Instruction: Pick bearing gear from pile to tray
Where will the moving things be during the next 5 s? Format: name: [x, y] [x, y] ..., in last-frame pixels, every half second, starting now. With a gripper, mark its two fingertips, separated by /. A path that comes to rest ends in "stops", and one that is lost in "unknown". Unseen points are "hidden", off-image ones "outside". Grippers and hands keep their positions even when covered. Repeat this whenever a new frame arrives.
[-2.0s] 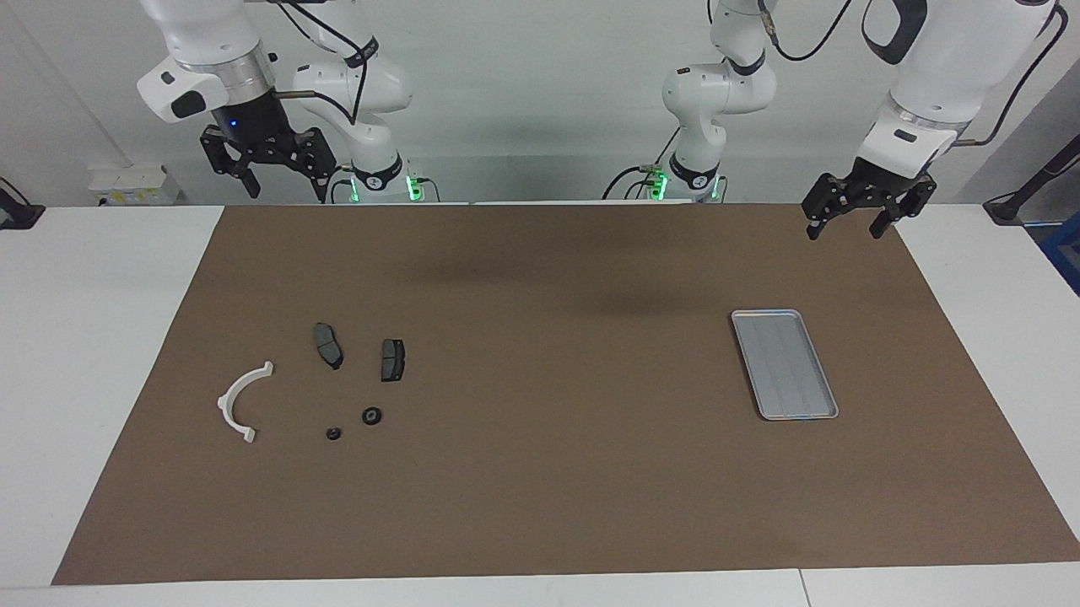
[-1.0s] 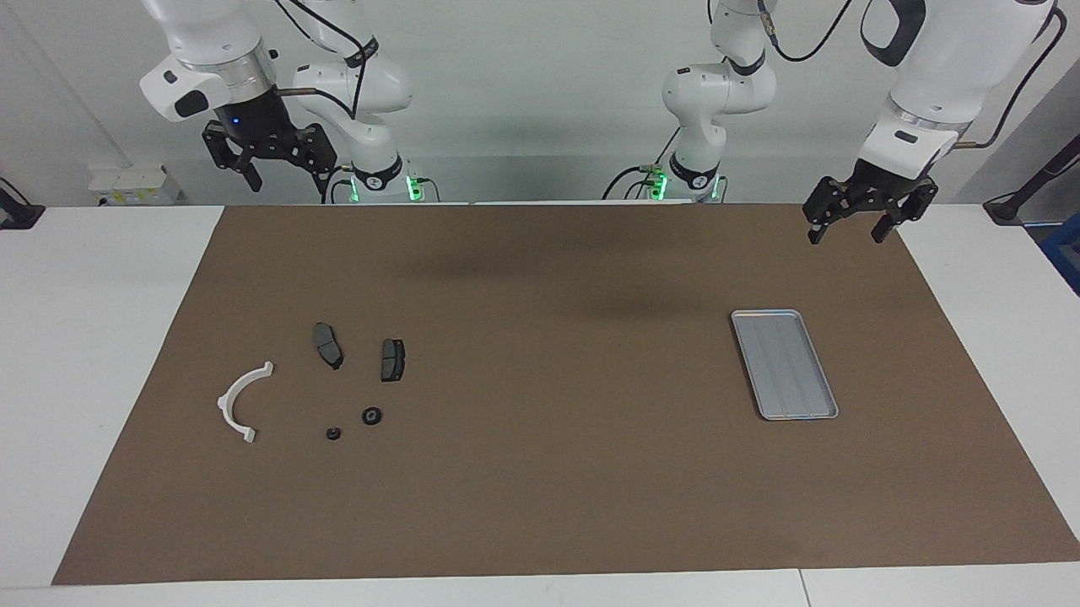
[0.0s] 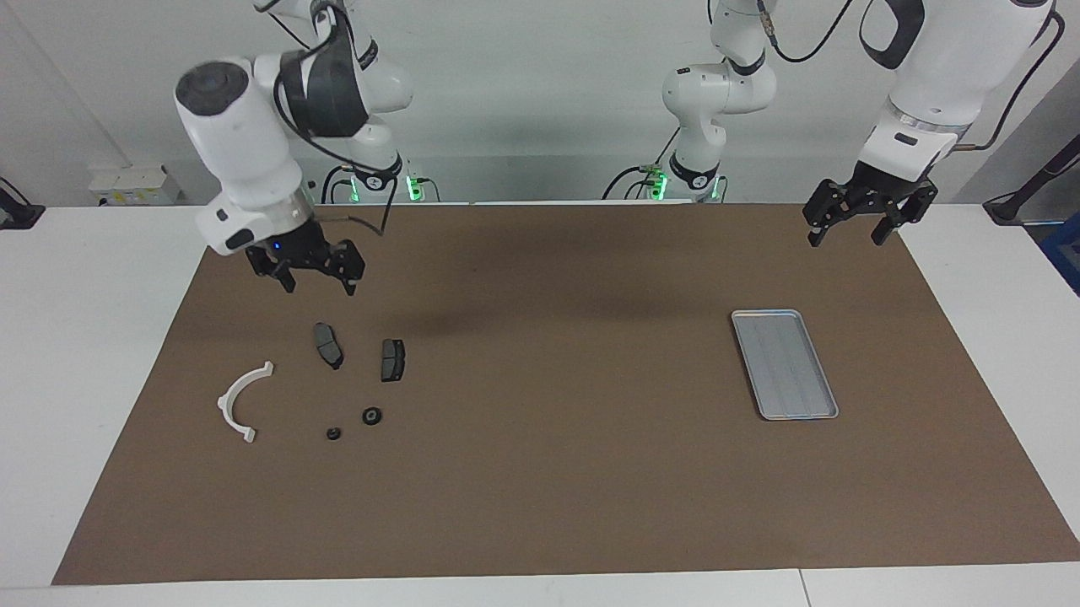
larger black bearing gear: [371, 415] [371, 415] [371, 415] [371, 415] [371, 415] [371, 415] [366, 400] [405, 339] [534, 302] [582, 318] [588, 342]
robot's left gripper: [818, 241]/[877, 239] [801, 250]/[857, 248] [786, 263]/[840, 259] [784, 265]/[837, 262] [784, 267]/[836, 263] [783, 267]/[835, 264] [782, 269]/[835, 265] [789, 270]/[842, 267] [794, 280]/[845, 277] stops
robot's right gripper: [295, 289]/[350, 292] [339, 380]/[387, 386] [350, 411]/[396, 418] [351, 414]/[394, 421] [355, 418]/[388, 424] [363, 421]/[381, 425] [360, 419]/[377, 422] [383, 337]/[403, 341] [536, 289]/[553, 296] [565, 317]/[581, 325] [575, 344]/[590, 352]

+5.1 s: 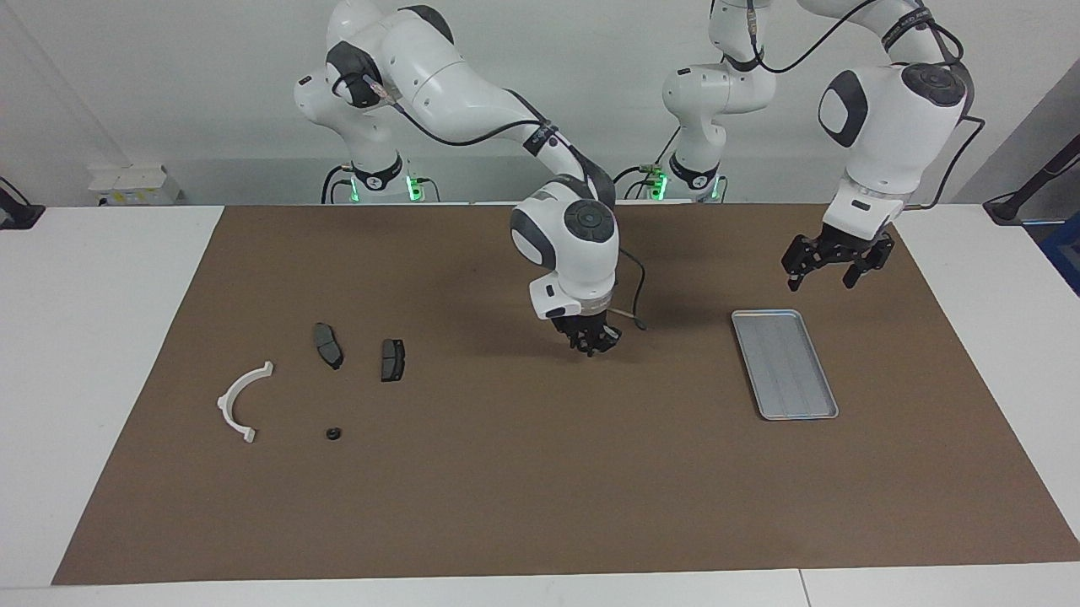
larger black bearing gear: [589, 346] [583, 350] [579, 351] [579, 351] [579, 351] [579, 351] [579, 351] [579, 351] [581, 352] [583, 352] [626, 355]
robot's left gripper: [796, 287]/[848, 284] [796, 288]/[848, 284] [795, 288]/[847, 284] [704, 292]/[754, 285] [580, 307]/[628, 302] [556, 336]/[601, 332] [563, 349]/[607, 344] [562, 351]/[606, 347] [563, 351]/[606, 347] [571, 353]/[590, 351] [593, 362]/[610, 360]
robot's right gripper: [575, 347]/[590, 354] [572, 351]/[586, 358] [549, 336]/[589, 357] [417, 359]/[467, 374] [295, 387]/[345, 402] [291, 423]/[338, 439] [298, 427]/[342, 444] [313, 428]/[353, 443] [321, 432]/[348, 442] [318, 433]/[337, 440] [324, 435]/[335, 439]

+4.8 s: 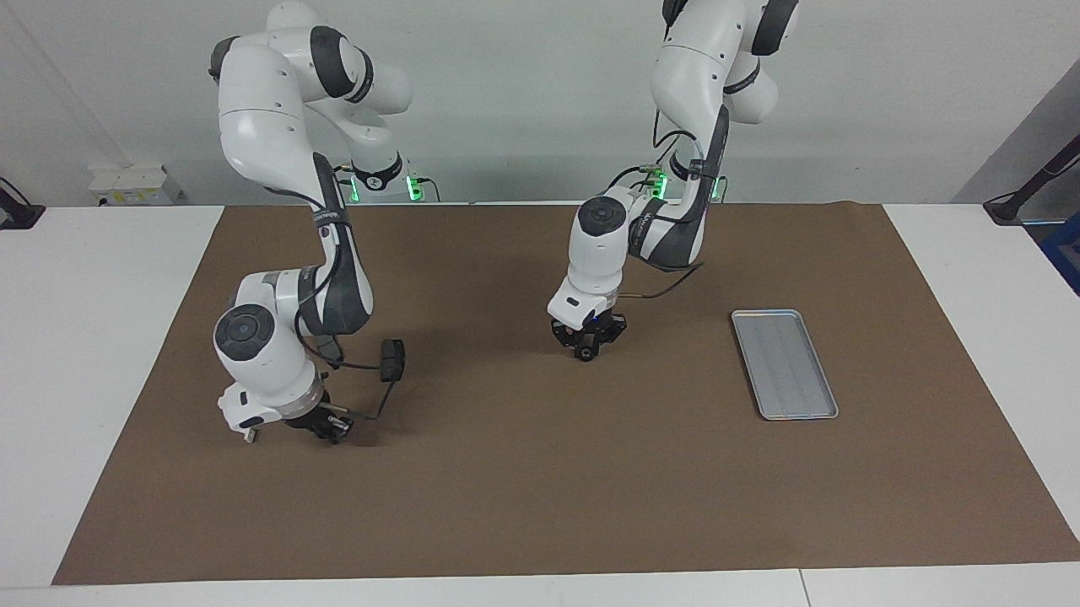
larger black bearing gear: [584, 352] [702, 359] [837, 340] [796, 331] [786, 337] [778, 343] stops
smaller black bearing gear: [334, 433] [334, 432] [317, 405] [433, 325] [495, 335] [555, 349] [576, 354] stops
robot's left gripper: [577, 356]/[593, 355] [697, 360]/[716, 358] [840, 338]/[860, 338] [791, 331]/[808, 331] [777, 337]/[794, 337] [770, 347]/[786, 347] [764, 347]/[787, 348] [787, 324]/[836, 327] [703, 323]/[755, 317] [575, 328]/[623, 323] [570, 354]/[615, 349]
robot's right gripper: [322, 434]/[335, 439] [324, 435]/[335, 439] [308, 407]/[320, 410] [422, 323]/[436, 327] [548, 316]/[559, 321] [578, 345]/[587, 350] [571, 357]/[580, 362] [531, 361]/[563, 383] [423, 366]/[468, 387] [386, 365]/[435, 381] [329, 374]/[381, 383]

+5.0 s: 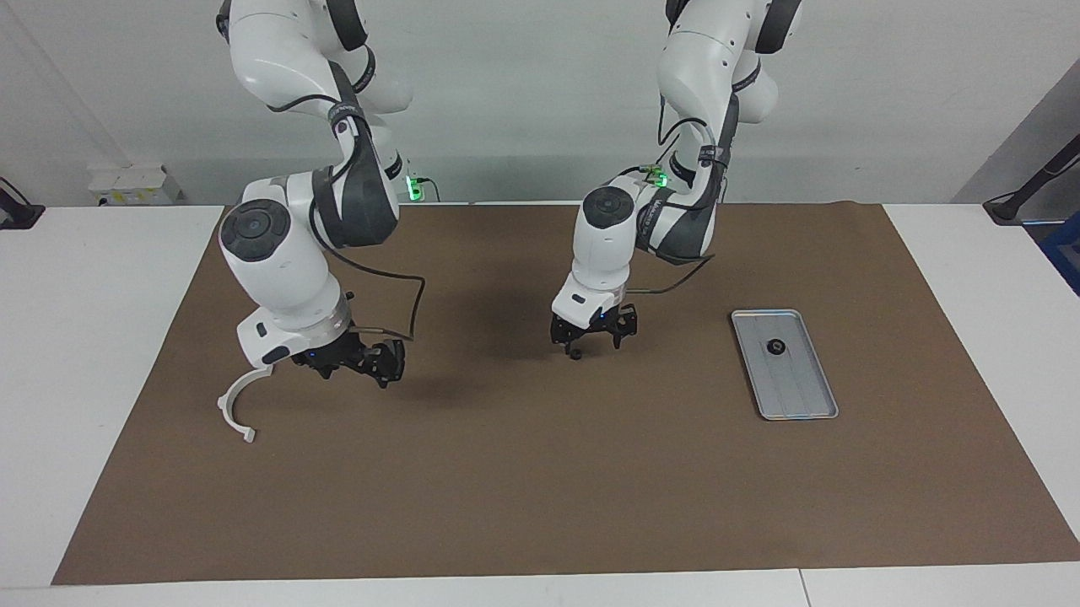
smaller black bearing gear: [575, 354] [575, 354] [575, 354] [575, 354] [575, 354] [575, 354] [575, 354] [578, 355] [652, 369] [803, 368] [795, 381]
robot's left gripper: [569, 353]/[614, 347] [570, 357]/[614, 351] [553, 350]/[597, 345] [552, 350]/[595, 345] [553, 351]/[594, 347] [558, 355]/[597, 351] [562, 358]/[596, 355] [574, 360]/[585, 359] [636, 374]/[648, 372] [829, 367]/[842, 366] [785, 389]/[797, 389]
robot's right gripper: [331, 374]/[383, 383] [296, 356]/[353, 359] [277, 339]/[335, 340] [268, 293]/[330, 292] [257, 226]/[321, 226] [271, 212]/[332, 209] stops

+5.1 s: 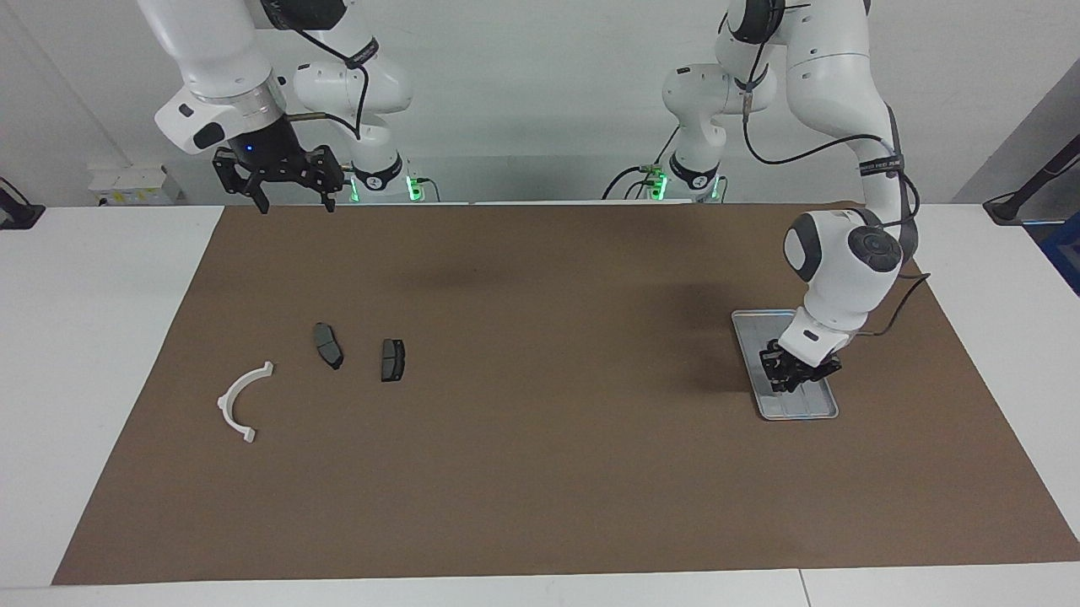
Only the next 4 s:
robot's left gripper: [779, 389]/[791, 390] [782, 385]/[793, 385] [776, 380]/[802, 380] [830, 338]/[885, 338] [845, 240]/[900, 231] [790, 228]/[842, 222] [783, 224]/[835, 218] [790, 206]/[844, 200] [791, 209]/[844, 203]

